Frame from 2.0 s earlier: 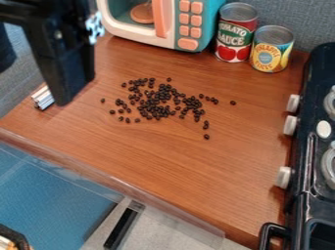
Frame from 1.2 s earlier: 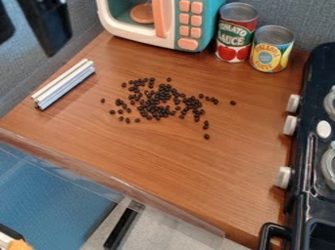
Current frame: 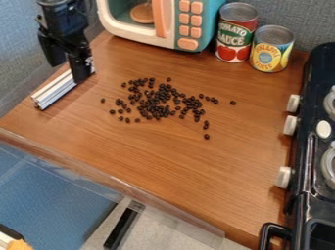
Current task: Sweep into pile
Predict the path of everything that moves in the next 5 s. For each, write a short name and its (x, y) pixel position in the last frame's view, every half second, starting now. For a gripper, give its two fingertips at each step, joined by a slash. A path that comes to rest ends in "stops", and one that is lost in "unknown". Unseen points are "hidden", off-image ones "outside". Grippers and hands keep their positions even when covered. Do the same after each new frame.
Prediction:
silver aluminum bar: (63, 84) (63, 84) (63, 84) (63, 84) (61, 81) (60, 81) (60, 87) (76, 93) (91, 96) (109, 100) (133, 110)
dark coffee beans: (161, 102) (161, 102) (161, 102) (161, 102) (161, 102) (161, 102) (161, 102) (161, 102) (161, 102) (162, 103) (167, 105)
black robot gripper: (57, 66)/(80, 83) (54, 70)/(76, 87) (51, 75)/(72, 90) (48, 79)/(68, 94) (51, 81)/(65, 92) (49, 82)/(64, 92) (48, 87)/(64, 95) (65, 96)/(81, 102) (81, 99)/(97, 105) (97, 103)/(114, 108) (123, 113)/(140, 118)

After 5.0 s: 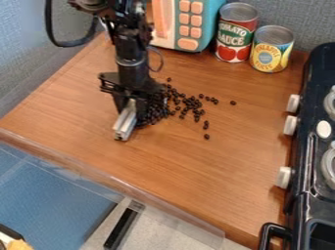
silver aluminum bar: (133, 110) (145, 114) (134, 97) (117, 82) (94, 66) (98, 72) (108, 75) (120, 79) (138, 87) (149, 94) (159, 98)
dark coffee beans: (167, 105) (175, 108) (180, 110) (182, 110) (182, 110) (182, 110) (182, 110) (182, 110) (183, 111) (185, 112) (189, 115)
black robot gripper: (123, 113)/(140, 118) (134, 118)/(152, 124) (124, 102)/(142, 107) (106, 85)/(123, 92) (83, 67)/(98, 77) (88, 71)/(101, 83) (97, 75)/(111, 86) (110, 79)/(123, 90) (127, 88)/(141, 99) (137, 94)/(150, 105) (148, 99)/(161, 110)

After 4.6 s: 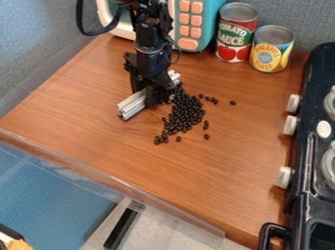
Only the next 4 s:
silver aluminum bar: (150, 95) (162, 99) (174, 104) (173, 97) (151, 78) (143, 77) (152, 84) (165, 93) (165, 90)
dark coffee beans: (185, 113) (190, 115) (194, 118) stops
black robot gripper: (138, 95)/(151, 106) (150, 100)/(164, 111) (163, 104)/(177, 115) (162, 98)/(176, 108) (140, 79)/(155, 89) (132, 78)/(146, 88) (142, 84)/(154, 95) (155, 92)/(167, 104) (154, 90)/(166, 102)

